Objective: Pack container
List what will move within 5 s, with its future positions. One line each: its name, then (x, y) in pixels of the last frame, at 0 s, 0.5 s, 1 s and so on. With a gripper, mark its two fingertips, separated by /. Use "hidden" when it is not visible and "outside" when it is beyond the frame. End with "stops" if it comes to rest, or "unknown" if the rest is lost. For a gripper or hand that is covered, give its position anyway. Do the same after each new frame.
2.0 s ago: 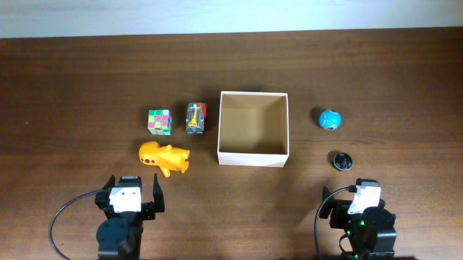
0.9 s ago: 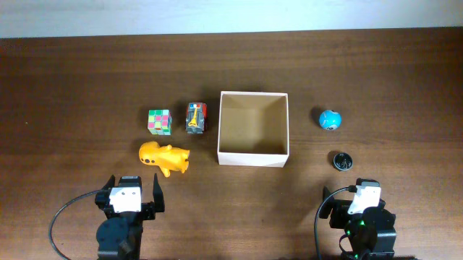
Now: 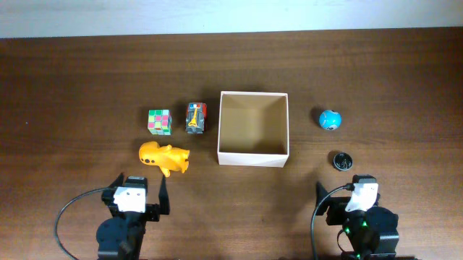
multicolored puzzle cube: (160, 122) (160, 122) (160, 122) (160, 122) (160, 122) (157, 121) (163, 113) (207, 100) (224, 109) (237, 117) (234, 119)
robot's left gripper: (125, 175)/(163, 177) (131, 163)/(170, 170) (120, 103)/(162, 107) (132, 109)/(168, 110) (140, 117)/(171, 119) (151, 120)/(167, 121) (146, 108)/(165, 109) (204, 92)/(225, 96) (232, 110)/(251, 114) (229, 109)/(247, 112) (226, 109)/(249, 112)
robot's right gripper: (318, 184)/(352, 183) (306, 187)/(338, 178) (330, 153)/(370, 155) (346, 137)/(379, 153) (367, 142)/(396, 165) stops

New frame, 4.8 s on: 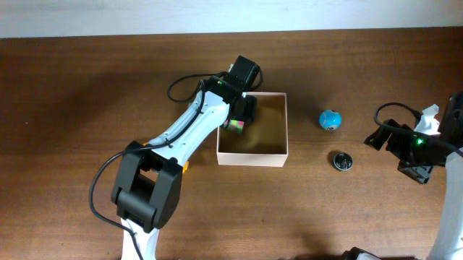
red and grey toy truck: hidden (196, 118) (196, 118) (196, 118) (194, 120) (195, 108) (236, 98) (263, 111) (266, 121) (270, 124) (270, 124)
robot's left gripper: (227, 109)/(249, 112) (223, 98)/(250, 103) (178, 91)/(213, 91) (186, 113)/(211, 114) (190, 116)/(208, 118) (183, 104)/(203, 105) (235, 86)/(257, 91) (255, 107)/(275, 108) (261, 117)/(280, 117) (259, 121)/(282, 121) (254, 113)/(280, 116)

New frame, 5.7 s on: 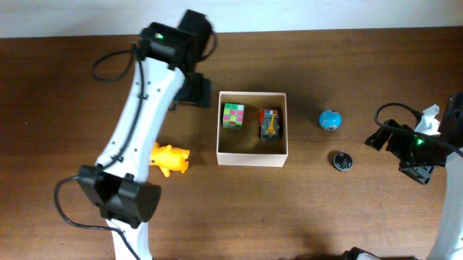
yellow rubber animal toy: (164, 157) (164, 157) (164, 157) (164, 157) (180, 123) (233, 118) (253, 138) stops
robot's left gripper: (160, 101)/(197, 104) (145, 139)/(184, 141) (162, 158)/(196, 160) (170, 161)/(179, 162) (181, 123)/(184, 123) (247, 119)/(250, 120) (250, 141)/(263, 143) (243, 118)/(275, 123) (155, 103)/(198, 103) (89, 118)/(133, 108) (88, 119)/(132, 108)
robot's right gripper: (367, 142)/(396, 165) (368, 142)/(397, 165) (368, 142)/(397, 165) (368, 142)/(397, 165) (368, 142)/(397, 165) (368, 142)/(397, 165) (368, 142)/(397, 165) (368, 142)/(397, 165) (349, 139)/(382, 154) (339, 145)/(370, 157) (327, 118)/(356, 124)

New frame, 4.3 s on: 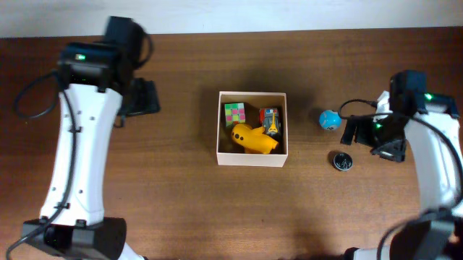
blue ball: (330, 120) (330, 120) (330, 120) (329, 122) (321, 110) (283, 98) (257, 106) (253, 113) stops
robot's left gripper: (102, 115)/(146, 107) (88, 118)/(131, 108) stops
robot's right gripper: (342, 141)/(376, 154) (337, 125)/(365, 135) (314, 122)/(342, 124) (318, 121)/(336, 123) (322, 121)/(335, 122) (267, 99)/(279, 96) (246, 111)/(264, 106) (250, 109)/(262, 106) (249, 109)/(257, 107) (252, 115)/(252, 114) (273, 92)/(285, 89)

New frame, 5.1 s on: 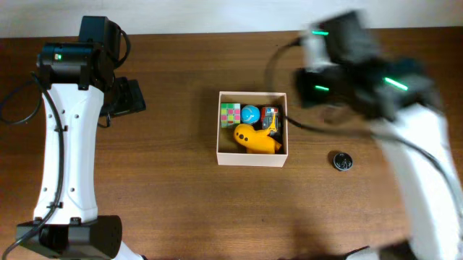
small black round disc: (342, 161) (342, 161) (342, 161) (342, 161) (342, 160) (345, 157) hidden hidden hidden (229, 148) (229, 148)
robot's right gripper: (296, 86)/(313, 82) (367, 114)/(396, 123) (337, 152)/(362, 161) (330, 159)/(351, 167) (334, 158)/(347, 163) (335, 144)/(349, 148) (273, 127)/(288, 124) (246, 138)/(259, 133) (239, 130)/(261, 122) (252, 116)/(289, 102) (297, 113)/(347, 93)

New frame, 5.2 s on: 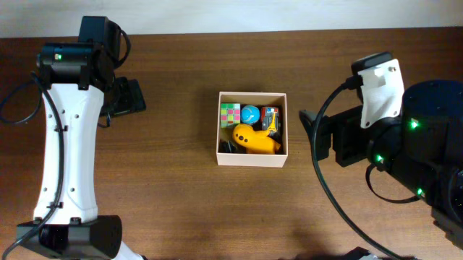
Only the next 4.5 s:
robot's left gripper: (89, 119)/(132, 107) (89, 119)/(132, 107) (89, 119)/(132, 107) (89, 119)/(132, 107) (89, 119)/(132, 107) (89, 119)/(132, 107) (89, 119)/(132, 108) (89, 119)/(132, 108) (85, 113)/(129, 101) (64, 100)/(116, 92)
robot's right gripper: (302, 114)/(353, 95) (382, 132)/(447, 119) (413, 162)/outside (372, 171)/(420, 180) (354, 188)/(395, 197) (342, 193)/(380, 200) stops

